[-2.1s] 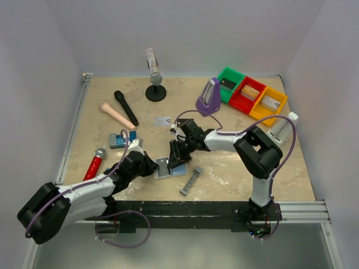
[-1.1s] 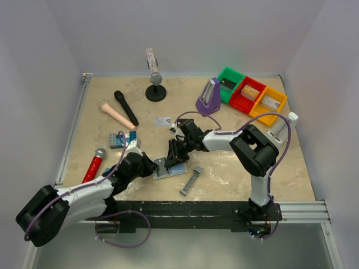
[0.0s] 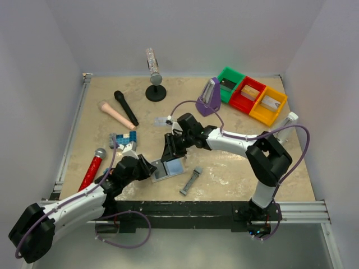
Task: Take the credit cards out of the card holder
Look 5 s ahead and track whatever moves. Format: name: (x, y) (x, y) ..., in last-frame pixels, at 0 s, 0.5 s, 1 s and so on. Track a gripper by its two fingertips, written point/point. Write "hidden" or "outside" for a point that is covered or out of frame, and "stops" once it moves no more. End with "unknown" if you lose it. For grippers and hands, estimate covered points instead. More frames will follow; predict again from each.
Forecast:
robot's right gripper: (162, 161)/(166, 161) (160, 170)/(164, 170) (164, 168)/(169, 168) (164, 168)/(169, 168) (164, 167)/(168, 168) (163, 166)/(167, 166) (163, 166)/(167, 167) (165, 168)/(167, 168) (167, 169)/(167, 169) (169, 169)/(169, 169) (169, 168)/(169, 168)

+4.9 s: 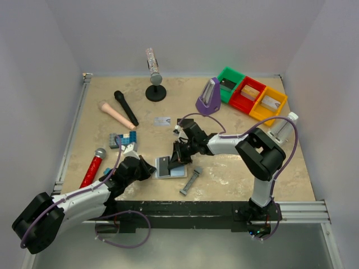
black credit card: (164, 166) (166, 166) (167, 165) (168, 164) (168, 164) (169, 164) (169, 163) (171, 162) (174, 161) (180, 159) (182, 170)
robot's left gripper: (155, 168)/(155, 168) (154, 168)/(154, 168) (156, 167)/(157, 167) (162, 167)/(162, 167) (163, 166)/(163, 166) (164, 166)/(165, 166) (162, 166)/(162, 166) (161, 166)/(161, 166) (160, 167)/(160, 167) (159, 168)/(159, 168) (153, 147)/(163, 148)
robot's right gripper: (169, 168)/(169, 168) (172, 167)/(172, 167) (172, 167)/(172, 167) (171, 166)/(172, 166) (169, 164)/(171, 164) (170, 165)/(171, 166) (171, 164)/(172, 165) (173, 165)/(173, 165) (177, 163)/(177, 163) (182, 161)/(182, 161) (189, 161)/(189, 161)

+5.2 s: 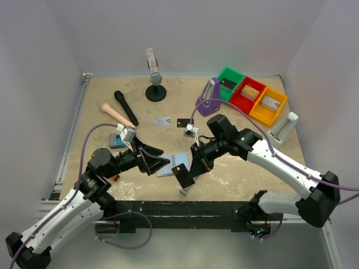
black credit card: (183, 176) (184, 184) (184, 184) (185, 184) (185, 180) (180, 155) (184, 134) (187, 129) (186, 133) stops
robot's left gripper: (163, 151)/(169, 160) (172, 166)/(172, 175) (177, 173)/(177, 177) (178, 177)/(178, 179) (179, 176)/(179, 176) (175, 149)/(175, 149) (180, 131)/(180, 131) (182, 127)/(182, 127) (181, 132)/(181, 132) (181, 133)/(182, 133) (175, 134)/(179, 131)
robot's right gripper: (189, 176)/(189, 176) (190, 184)/(190, 184) (190, 185)/(190, 185) (190, 184)/(190, 184) (189, 185)/(192, 176) (214, 164)/(225, 155) (207, 168)/(217, 160) stops

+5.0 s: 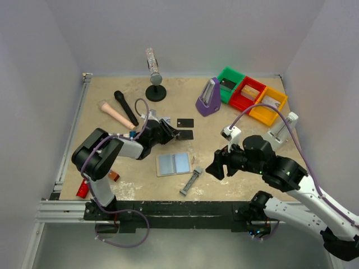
robot's left gripper: (175, 134)/(179, 131) (168, 131)/(174, 128) (146, 160)/(160, 154) (145, 167)/(156, 163) (152, 166)/(161, 163) (157, 165)/(167, 163) (158, 165)/(168, 163) (157, 165)/(167, 163) (156, 166)/(166, 163) (160, 166)/(169, 164) (163, 165)/(172, 163)
robot's right gripper: (206, 169)/(216, 161) (199, 168)/(212, 159) (189, 165)/(200, 161) (189, 160)/(198, 157) (193, 160)/(193, 160) (191, 162)/(191, 162) stops

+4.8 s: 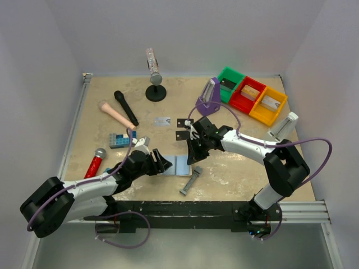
robot's left gripper: (162, 165)/(171, 163) (166, 167)/(175, 166) (170, 166)/(178, 165) (165, 162)/(173, 161) (159, 161)/(167, 160) (161, 159)/(164, 158) (163, 159)/(164, 159) (163, 162)/(163, 162) (163, 163)/(163, 163) (156, 165)/(156, 165) (151, 165)/(151, 165)
robot's right gripper: (189, 163)/(189, 163) (189, 163)/(189, 163) (189, 163)/(189, 163) (191, 164)/(191, 164) (193, 161)/(199, 159) (178, 160)/(183, 160) (175, 161)/(180, 161) stops

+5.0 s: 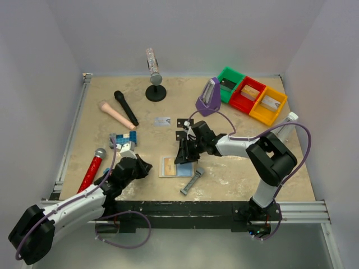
robot's left gripper: (151, 165)/(151, 165) (148, 165)/(148, 165) (151, 165)/(151, 165) (156, 162)/(156, 162) (160, 161)/(160, 161) (162, 164)/(162, 164) stops
robot's right gripper: (175, 162)/(180, 163) (176, 162)/(182, 162) (178, 160)/(183, 159) (176, 160)/(181, 160) (172, 165)/(178, 164) (170, 165)/(176, 165) (171, 166)/(175, 167) (169, 165)/(173, 166) (167, 164)/(172, 166) stops

